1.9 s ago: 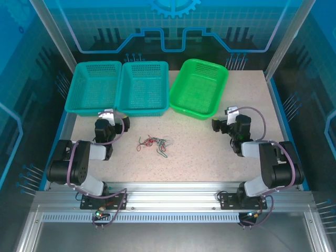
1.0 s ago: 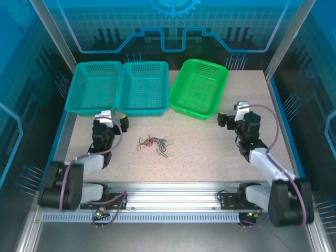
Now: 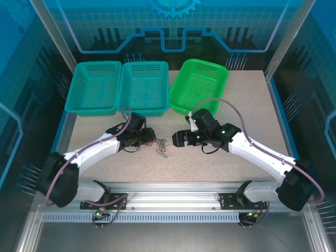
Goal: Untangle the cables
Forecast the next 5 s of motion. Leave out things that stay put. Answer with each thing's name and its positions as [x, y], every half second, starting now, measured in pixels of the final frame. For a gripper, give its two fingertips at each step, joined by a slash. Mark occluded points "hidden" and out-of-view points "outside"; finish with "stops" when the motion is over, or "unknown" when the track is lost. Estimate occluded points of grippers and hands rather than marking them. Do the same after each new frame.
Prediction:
red cable: [146, 143] [147, 143] [148, 143] [149, 136] [147, 156] [146, 156] [131, 97] [111, 89] [102, 88] stops
red cable: [157, 143] [157, 143] [159, 142] [184, 142] [191, 139] [191, 139] [190, 143] [190, 143] [191, 141] [184, 137] [173, 135]
green cable: [158, 146] [158, 146] [164, 145] [188, 144] [195, 143] [195, 143] [194, 146] [195, 146] [195, 144] [188, 141] [179, 138]
white cable: [162, 143] [162, 143] [164, 142] [187, 142] [194, 140] [194, 140] [192, 143] [193, 143] [193, 141] [186, 138] [175, 137]
robot's left gripper: [143, 139]/[152, 136] [149, 136]/[149, 136] [150, 137]/[150, 137] [124, 126]/[124, 126] [130, 139]/[131, 138] [135, 136]/[135, 136] [116, 83]/[116, 83] [78, 51]/[78, 50] [85, 76]/[89, 72] [93, 78]/[97, 72] [146, 122]/[151, 120]
robot's right gripper: [175, 140]/[191, 138] [169, 140]/[185, 137] [162, 144]/[167, 143] [193, 146]/[195, 146] [201, 144]/[202, 144] [200, 143]/[200, 143] [199, 147]/[199, 147] [199, 147]/[199, 147] [200, 147]/[201, 147] [197, 141]/[197, 141] [184, 139]/[185, 139]

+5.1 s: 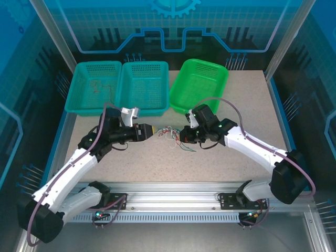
red cable: [170, 134] [168, 139] [166, 144] [166, 149] [166, 153] [167, 153] [164, 154] [165, 159] [166, 160] [166, 160] [165, 156]
green cable: [176, 138] [174, 143] [171, 149] [170, 153] [171, 156] [171, 157] [167, 154] [163, 159] stops
white cable: [172, 137] [170, 142] [168, 148] [167, 151] [167, 154] [169, 154] [169, 153] [169, 158] [169, 160] stops
robot's left gripper: [150, 130]/[155, 130] [156, 127]/[159, 126] [152, 124]/[152, 124] [158, 131]/[158, 131] [158, 136]/[158, 136] [150, 139]/[151, 139] [145, 145]/[146, 145] [143, 142]/[150, 139] [139, 145]/[148, 142] [139, 150]/[148, 145] [140, 155]/[146, 152]
robot's right gripper: [180, 138]/[180, 138] [170, 141]/[170, 141] [177, 148]/[179, 148] [175, 144]/[181, 143] [159, 150]/[165, 145] [163, 148]/[163, 148] [171, 140]/[171, 140] [168, 136]/[170, 135] [158, 151]/[161, 149] [159, 154]/[161, 153] [160, 153]/[160, 153]

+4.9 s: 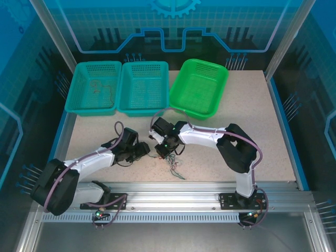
red cable: [166, 159] [165, 149] [173, 139] [170, 135] [160, 134] [155, 134] [153, 137] [152, 137] [151, 138] stops
green cable: [165, 162] [165, 156] [171, 145] [168, 142] [160, 143] [155, 143] [153, 146] [152, 147] [150, 147] stops
white cable: [171, 161] [173, 154] [178, 146] [173, 144] [163, 143] [158, 143] [154, 145] [153, 146] [152, 147] stops
robot's left gripper: [139, 155]/[147, 150] [145, 153]/[145, 153] [147, 148]/[150, 146] [154, 141]/[161, 134] [159, 123]/[160, 123] [147, 123]/[148, 123] [149, 127]/[150, 126] [149, 128]/[149, 127] [148, 128]/[148, 128] [146, 129]/[146, 129] [144, 129]/[145, 129]
robot's right gripper: [161, 154]/[161, 154] [161, 143]/[161, 143] [173, 131]/[173, 131] [172, 130]/[172, 130] [166, 130]/[166, 130] [186, 124]/[186, 124] [155, 134]/[158, 134] [155, 136]/[157, 137] [155, 138]/[156, 138] [161, 135]/[161, 135] [172, 138]/[174, 138]

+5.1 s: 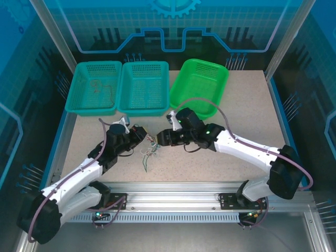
red cable: [150, 140] [153, 134] [156, 128] [156, 128] [155, 129] [154, 130] [154, 130] [150, 133] [152, 139] [152, 139] [151, 136]
green cable: [149, 149] [150, 141] [151, 134] [151, 134] [153, 136] [156, 136] [160, 135] [152, 139] [153, 142] [153, 142] [154, 140]
white cable: [150, 148] [152, 141] [155, 134] [155, 133] [154, 134] [155, 133] [156, 132] [152, 136] [153, 140] [152, 139] [151, 137]
robot's left gripper: [145, 130]/[146, 130] [141, 128]/[142, 128] [140, 125]/[146, 122] [145, 123]/[150, 123] [152, 120]/[152, 119] [148, 125]/[148, 125] [146, 124]/[146, 124] [144, 127]/[144, 127] [149, 131]/[149, 131] [149, 130]/[149, 130] [145, 130]/[145, 130]
robot's right gripper: [158, 140]/[165, 139] [148, 143]/[155, 141] [156, 134]/[156, 134] [155, 134]/[156, 135] [152, 135]/[153, 135] [157, 134]/[158, 135] [156, 131]/[157, 134] [165, 133]/[173, 136] [153, 132]/[157, 132] [153, 134]/[156, 134] [158, 132]/[158, 132]

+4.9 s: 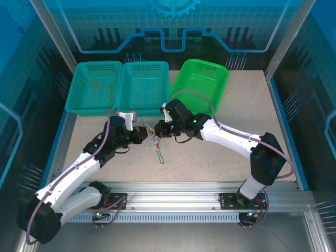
red cable: [152, 137] [145, 131] [149, 134] [151, 135] [149, 132] [150, 130] [154, 129] [158, 127] [160, 127] [156, 132] [148, 137]
green cable: [155, 140] [147, 136] [153, 139] [156, 140] [160, 135] [166, 131] [173, 131] [180, 131] [180, 132] [179, 138] [174, 145]
white cable: [152, 138] [144, 133] [148, 135] [150, 135] [154, 128] [159, 123] [164, 121] [170, 120] [169, 121] [169, 127] [168, 138]
robot's left gripper: [147, 130]/[147, 130] [136, 126]/[136, 126] [142, 128]/[142, 128] [143, 128]/[143, 128] [132, 128]/[132, 128] [127, 130]/[127, 130] [122, 132]/[122, 132] [121, 132]/[125, 129] [145, 128]/[154, 132] [156, 126]/[156, 126] [148, 123]/[148, 123]
robot's right gripper: [156, 132]/[156, 132] [183, 137]/[183, 137] [148, 125]/[156, 123] [147, 129]/[149, 128] [156, 124]/[156, 124] [172, 116]/[172, 116] [185, 115]/[185, 115] [180, 118]/[180, 118] [174, 123]/[174, 123] [174, 120]/[174, 120] [182, 145]/[185, 145]

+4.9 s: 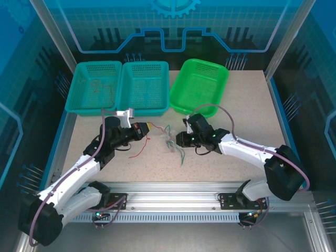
red cable: [149, 137] [145, 138] [142, 138] [120, 126] [105, 102] [93, 79] [94, 91] [99, 98] stops
green cable: [175, 145] [171, 142] [167, 139] [179, 140] [191, 146] [195, 148] [191, 136] [189, 132] [184, 135] [178, 137] [149, 116]
white cable: [169, 139] [164, 136] [159, 133] [175, 134] [188, 136] [187, 133] [181, 122] [177, 118] [171, 120] [165, 122] [143, 110]
robot's left gripper: [149, 125]/[149, 125] [147, 124]/[147, 124] [142, 126]/[142, 126] [109, 115]/[109, 115] [98, 99]/[98, 98] [79, 66]/[79, 66] [80, 76]/[87, 64] [77, 71]/[90, 60] [140, 115]/[151, 114] [159, 116]/[159, 116] [140, 97]/[140, 97]
robot's right gripper: [177, 140]/[180, 140] [169, 148]/[180, 144] [159, 136]/[163, 134] [175, 138]/[178, 137] [186, 145]/[188, 145] [188, 144]/[190, 143] [184, 134]/[186, 133] [180, 130]/[183, 129] [174, 135]/[176, 134] [167, 135]/[170, 134] [179, 153]/[181, 152]

